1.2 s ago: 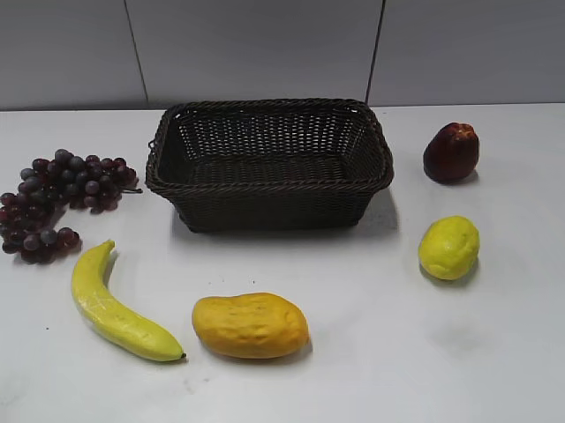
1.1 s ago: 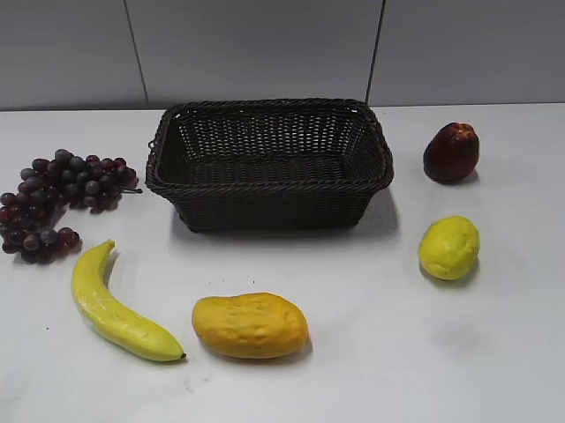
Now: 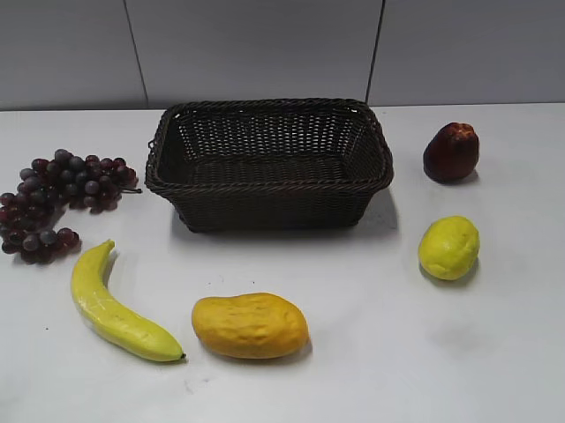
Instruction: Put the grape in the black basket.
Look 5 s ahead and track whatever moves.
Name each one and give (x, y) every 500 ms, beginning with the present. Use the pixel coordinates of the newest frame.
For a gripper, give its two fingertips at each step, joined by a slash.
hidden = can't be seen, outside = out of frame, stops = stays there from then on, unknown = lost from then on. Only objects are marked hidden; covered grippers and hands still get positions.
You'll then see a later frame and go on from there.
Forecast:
bunch of dark purple grapes: (62, 200) (62, 200) (62, 200) (62, 200) (62, 200) (62, 200) (62, 200) (62, 201) (52, 129) (42, 40) (147, 7)
black robot gripper: outside outside outside outside outside (28, 217)/(42, 182) (36, 222)/(52, 194) (35, 219)/(49, 199) (24, 136)/(38, 118) (11, 38)/(26, 21) outside

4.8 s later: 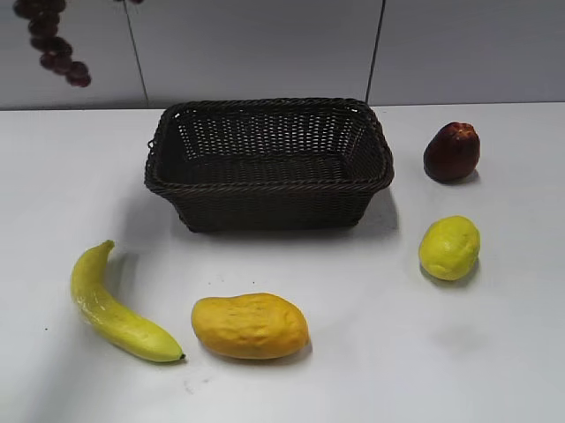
bunch of dark purple grapes: (71, 11) (230, 3) (282, 75) (266, 155) (278, 166) (283, 168) stops
black robot gripper: outside outside (245, 95)/(260, 80) (245, 171)/(263, 159) (218, 166)/(237, 148) (146, 133)/(162, 105) (109, 115)/(124, 83) outside outside outside outside

